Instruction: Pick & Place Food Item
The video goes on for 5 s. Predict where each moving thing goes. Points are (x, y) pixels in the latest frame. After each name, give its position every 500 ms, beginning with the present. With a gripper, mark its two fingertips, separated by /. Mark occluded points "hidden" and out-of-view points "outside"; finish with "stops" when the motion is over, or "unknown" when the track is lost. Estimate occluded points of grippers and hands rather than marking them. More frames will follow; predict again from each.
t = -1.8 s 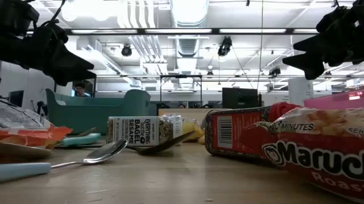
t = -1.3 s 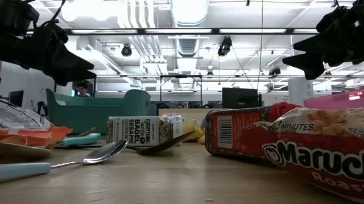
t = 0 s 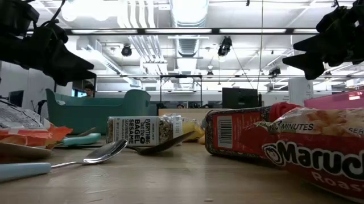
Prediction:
robot's left gripper: (95, 77)/(93, 69) (95, 77)/(93, 69) (95, 77)/(93, 69) (96, 75)/(93, 71) (96, 75)/(93, 71) (96, 75)/(93, 71) (96, 75)/(93, 71) (96, 75)/(93, 70) (100, 52)/(95, 42) (98, 44)/(92, 32) (96, 58)/(91, 47)
robot's right gripper: (293, 48)/(283, 61) (293, 48)/(283, 61) (292, 47)/(282, 61) (292, 29)/(281, 45) (293, 26)/(282, 47) (278, 49)/(270, 64) (265, 110)/(263, 109) (269, 100)/(265, 96) (258, 99)/(256, 97) (264, 110)/(259, 105) (260, 130)/(254, 119)

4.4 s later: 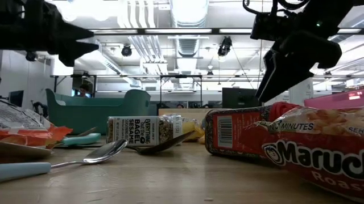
yellow ramen packet: (236, 127) (234, 127) (234, 126) (234, 125) (239, 111) (249, 86) (294, 50) (352, 58) (361, 74) (363, 90) (363, 103)
robot's left gripper: (99, 45)/(94, 33) (96, 58)/(91, 47) (93, 68)/(88, 59) (83, 90)/(76, 84) stops
robot's right gripper: (262, 103)/(258, 99) (258, 129)/(253, 119) (258, 124)/(256, 121) (256, 121)/(256, 121) (252, 100)/(252, 100) (261, 63)/(261, 63) (309, 27)/(309, 27) outside outside outside outside

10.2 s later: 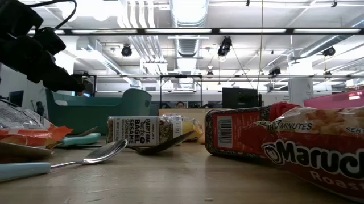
red ramen packet: (333, 151) (333, 151) (333, 151) (333, 151) (333, 151) (332, 150) (329, 151) (326, 146) (327, 140) (329, 144) (332, 151)
robot's right gripper: outside outside/(327, 23) (311, 20)/(323, 56) (307, 38)/(323, 67) (350, 96)/(348, 105) (350, 115)/(346, 118) (330, 124)/(333, 127) (326, 140)/(334, 141) (333, 142)/(333, 142) (338, 136)/(338, 136) (334, 105)/(334, 105)

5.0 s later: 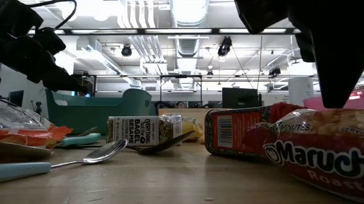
red ramen packet: (332, 151) (332, 151) (332, 151) (331, 151) (330, 153) (330, 152) (331, 151) (332, 148) (332, 140) (329, 121) (326, 96)
red spice tin: (255, 133) (255, 133) (255, 133) (251, 132) (245, 132) (241, 131) stops
robot's right gripper: (334, 105)/(334, 105) (319, 80)/(312, 90) (312, 63)/(286, 97) (337, 114)/(288, 130) (301, 125)/(269, 139) (276, 138)/(264, 149) (261, 150)/(259, 155) (264, 154)/(264, 154) (262, 141)/(262, 141) (257, 109)/(257, 109) (254, 66)/(254, 66)

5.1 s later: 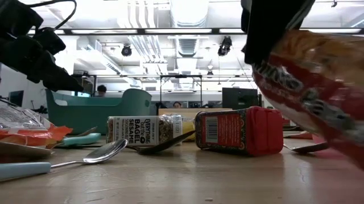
red ramen packet: (326, 91) (318, 77) (320, 55) (331, 31) (344, 26) (359, 35) (363, 69) (363, 101) (363, 105) (363, 102) (363, 97)
robot's right gripper: (254, 59)/(254, 59) (260, 39)/(260, 39) outside outside outside outside outside outside (363, 79)/outside (353, 84)/(357, 78) (303, 53)/(309, 54)

